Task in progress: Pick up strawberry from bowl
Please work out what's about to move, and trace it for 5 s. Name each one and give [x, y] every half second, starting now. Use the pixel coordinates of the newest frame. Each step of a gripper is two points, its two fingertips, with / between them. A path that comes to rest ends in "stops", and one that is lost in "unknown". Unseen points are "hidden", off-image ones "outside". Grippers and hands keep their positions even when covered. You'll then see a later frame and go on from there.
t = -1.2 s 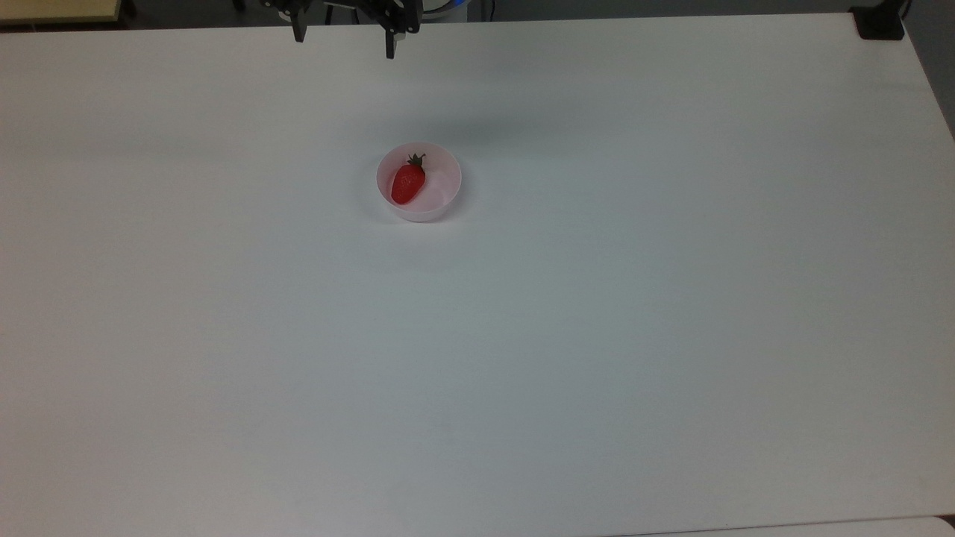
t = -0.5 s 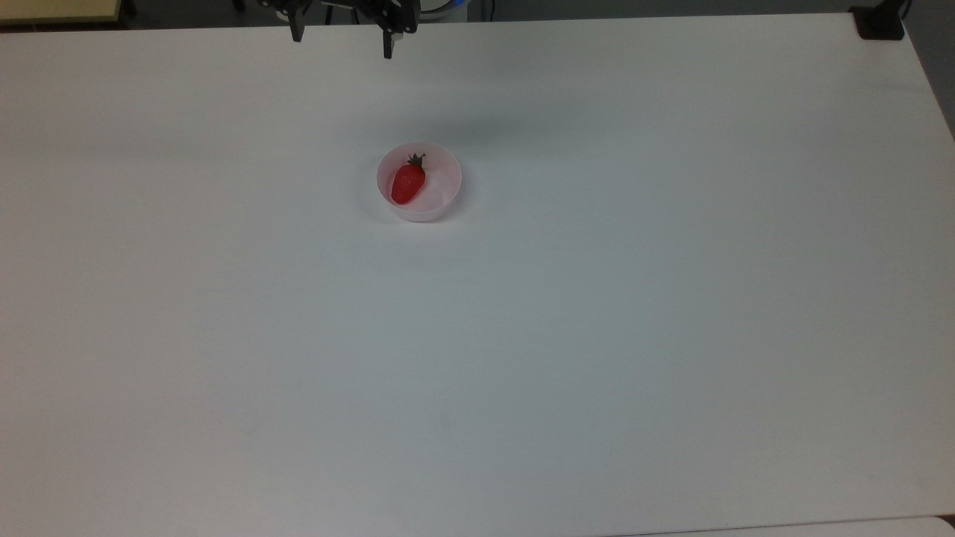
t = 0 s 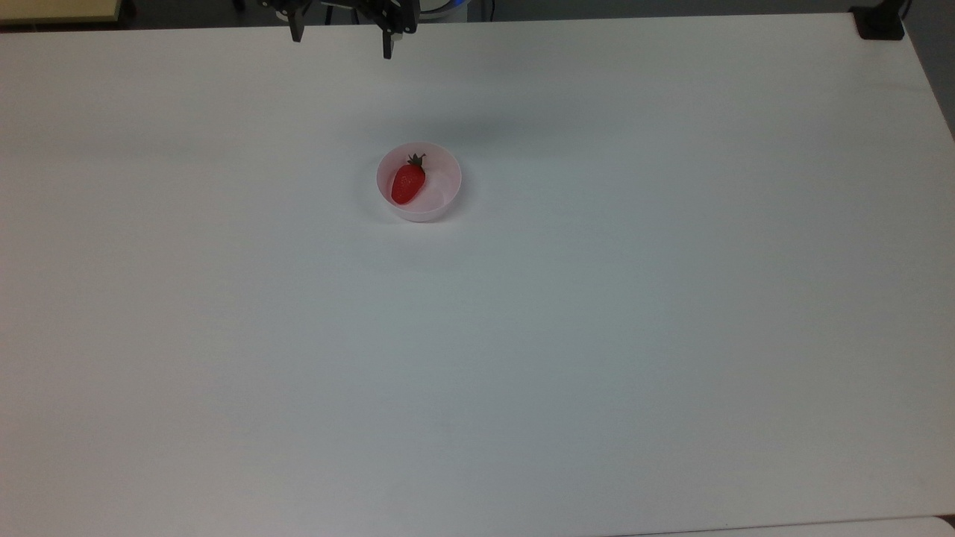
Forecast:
red strawberry: [409, 182] [409, 182] [409, 182] [408, 182] [406, 182] [410, 183] [409, 188] [389, 169] [331, 173] [285, 210] [251, 217]
gripper: [304, 40]/[384, 52] [320, 58]/[394, 71] [365, 108]/[425, 129] [387, 159]/[432, 186] [395, 171]/[435, 197] [408, 180]/[442, 202] [410, 187]/[434, 203] [393, 162]/[420, 177] [318, 167]/[349, 176] [286, 211]/[316, 220] [250, 215]/[309, 233]

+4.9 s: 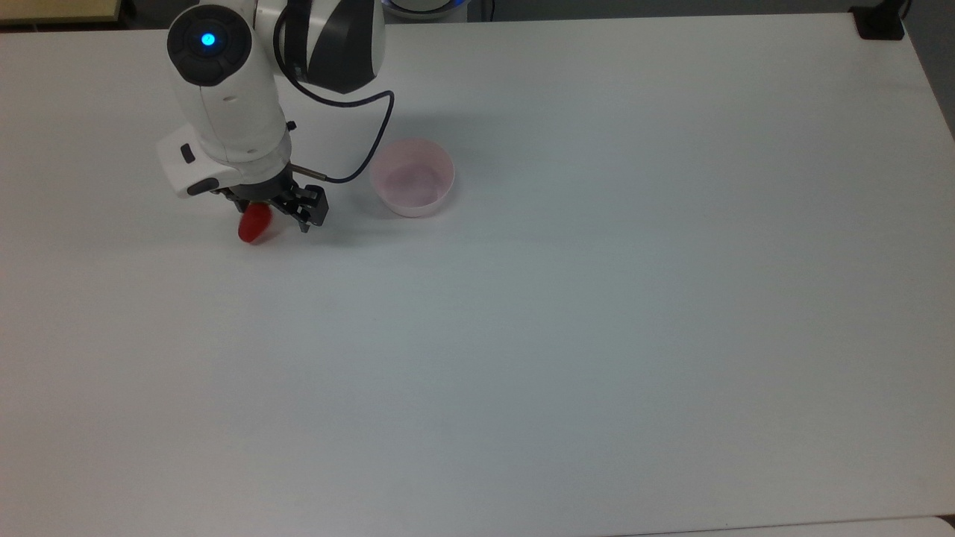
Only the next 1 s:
red strawberry: [257, 219] [226, 206] [216, 203]
gripper: [255, 215]/[308, 232] [273, 177]/[345, 193] [347, 72]/[427, 81]

